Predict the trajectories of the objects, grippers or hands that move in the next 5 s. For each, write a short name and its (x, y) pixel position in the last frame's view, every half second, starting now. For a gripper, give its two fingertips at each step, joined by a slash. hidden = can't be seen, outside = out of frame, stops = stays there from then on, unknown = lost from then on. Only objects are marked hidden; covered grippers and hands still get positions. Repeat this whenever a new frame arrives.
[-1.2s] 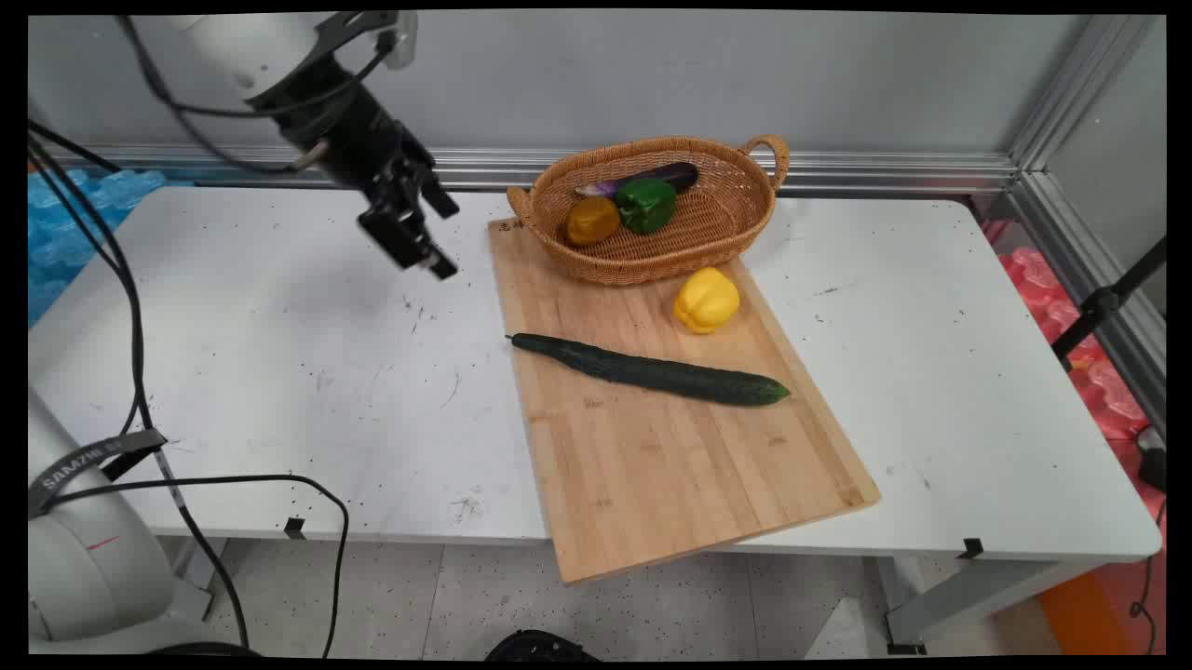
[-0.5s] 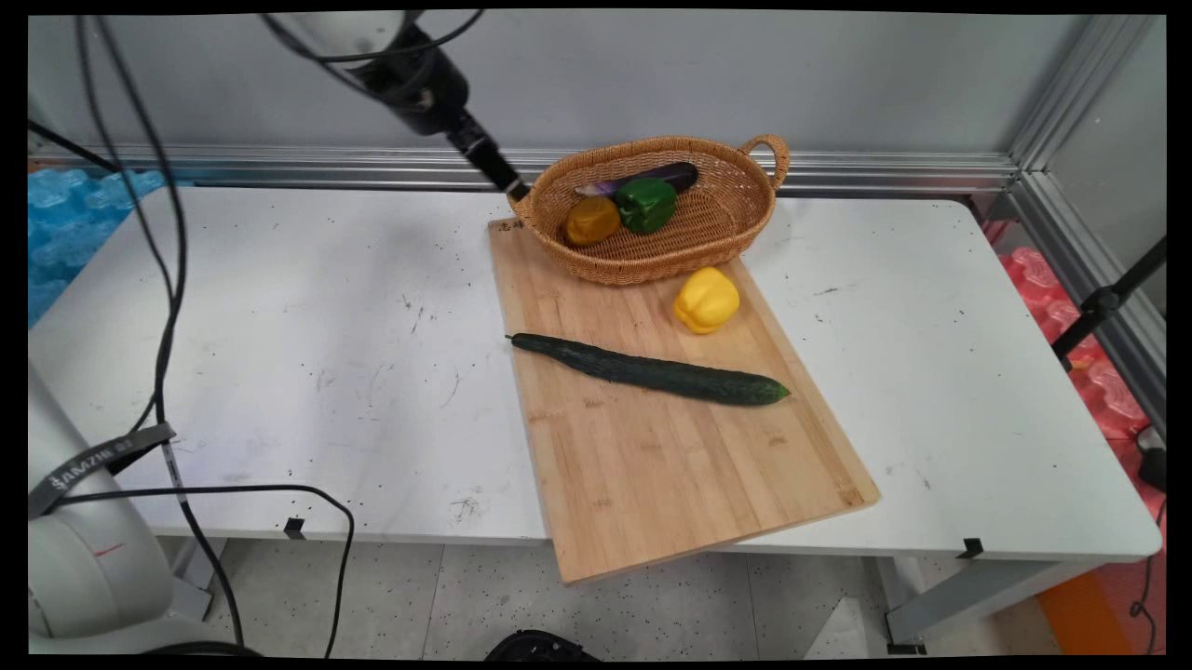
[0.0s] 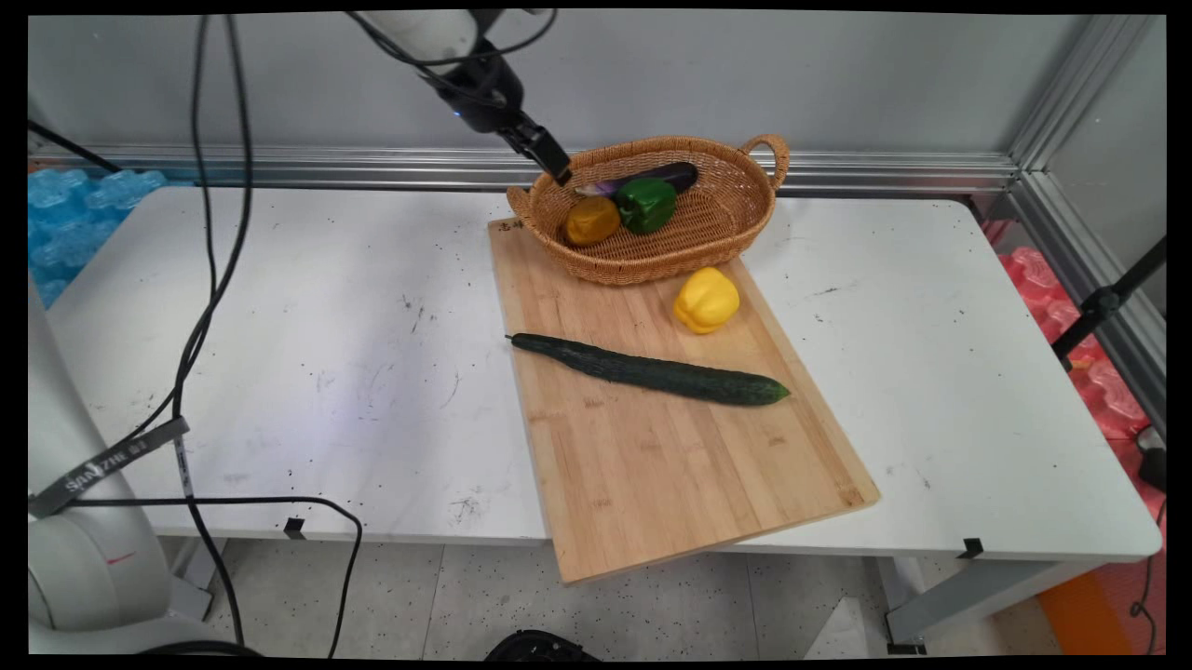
orange bell pepper: (592, 222) (592, 222) (591, 222) (590, 222) (584, 208) (584, 201) (596, 212) (607, 223) (642, 275) (683, 337) (719, 391)
robot gripper: (564, 179)/(561, 164) (588, 202)/(582, 179) (606, 222)/(594, 194) (608, 229)/(592, 203) (599, 218)/(586, 194) (594, 215)/(585, 186) (597, 229)/(592, 194) (601, 243)/(600, 201) (633, 295)/(635, 251) (672, 358)/(676, 312) (706, 411)/(712, 365)

